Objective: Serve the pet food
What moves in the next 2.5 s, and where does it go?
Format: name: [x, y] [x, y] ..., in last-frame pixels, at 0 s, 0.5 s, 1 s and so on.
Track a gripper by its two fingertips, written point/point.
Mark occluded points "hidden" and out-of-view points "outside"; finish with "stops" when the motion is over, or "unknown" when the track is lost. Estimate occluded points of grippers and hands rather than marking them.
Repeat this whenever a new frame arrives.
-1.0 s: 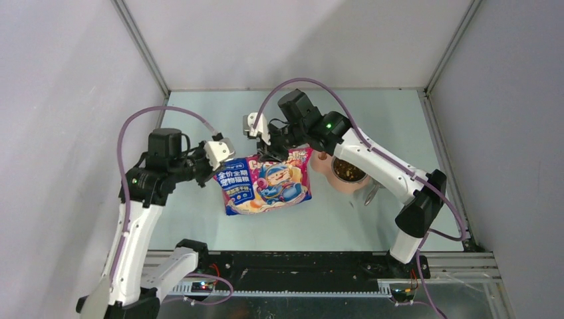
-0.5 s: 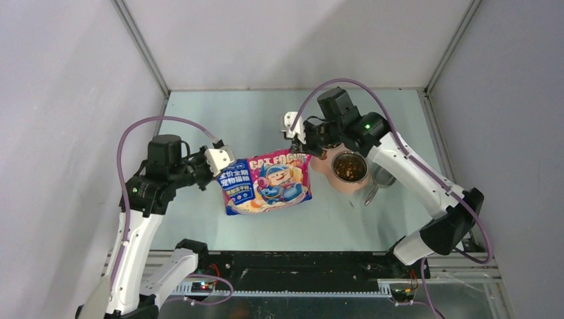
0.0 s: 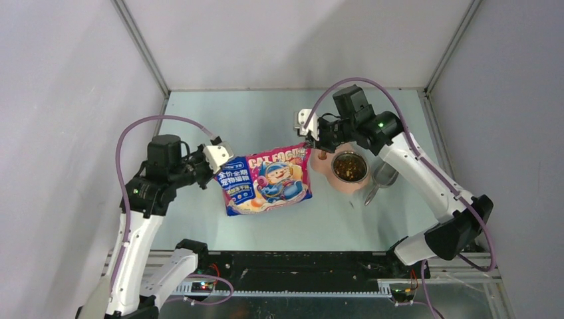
pink and blue cat food bag: [265, 181] [255, 161] [252, 162] stops
robot's left gripper: [224, 165]/[224, 165] [211, 147]/[211, 147] [217, 129]/[228, 140] [240, 129]/[243, 133] [227, 128]/[236, 142] [177, 139]/[206, 150]
robot's right gripper: [305, 145]/[305, 145] [284, 113]/[284, 113] [283, 124]/[285, 115] [304, 123]/[309, 106] [353, 117]/[367, 103] [392, 133]/[421, 129]

